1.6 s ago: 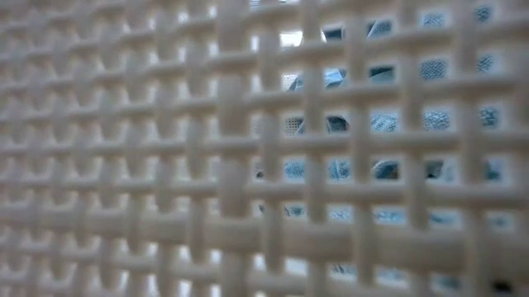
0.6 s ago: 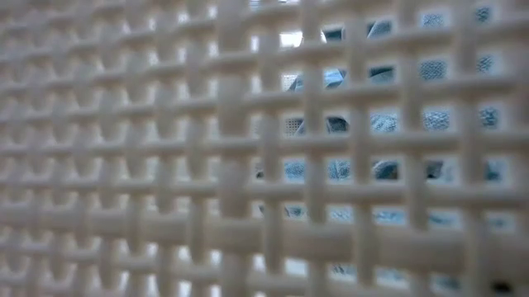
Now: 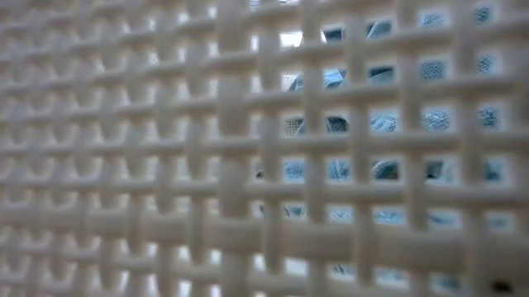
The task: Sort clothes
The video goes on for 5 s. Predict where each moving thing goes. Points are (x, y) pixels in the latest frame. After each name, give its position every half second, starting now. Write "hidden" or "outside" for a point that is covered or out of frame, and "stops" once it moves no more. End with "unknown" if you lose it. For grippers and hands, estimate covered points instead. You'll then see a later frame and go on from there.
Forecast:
teal green garment: hidden hidden hidden hidden hidden hidden hidden hidden hidden (255, 2) (274, 17)

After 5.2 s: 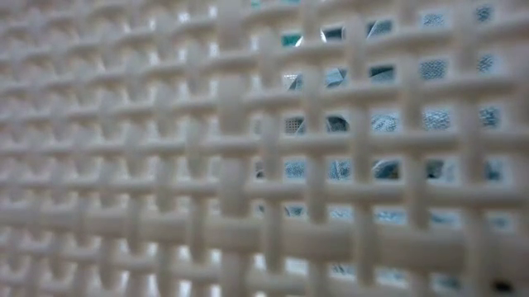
teal green garment: (283, 23) (286, 30) (296, 26) (319, 15) (298, 17) hidden (302, 17) (327, 14) stops

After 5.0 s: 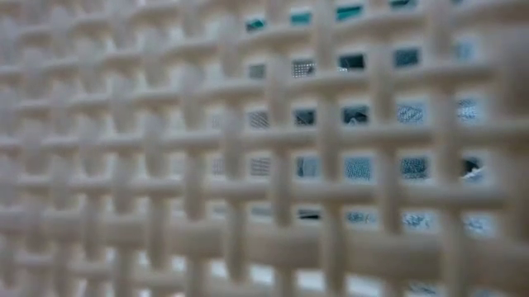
teal green garment: (327, 14) (327, 14) (327, 16) (332, 62) (332, 101) (336, 112) (340, 123) (353, 130) (369, 135) stops

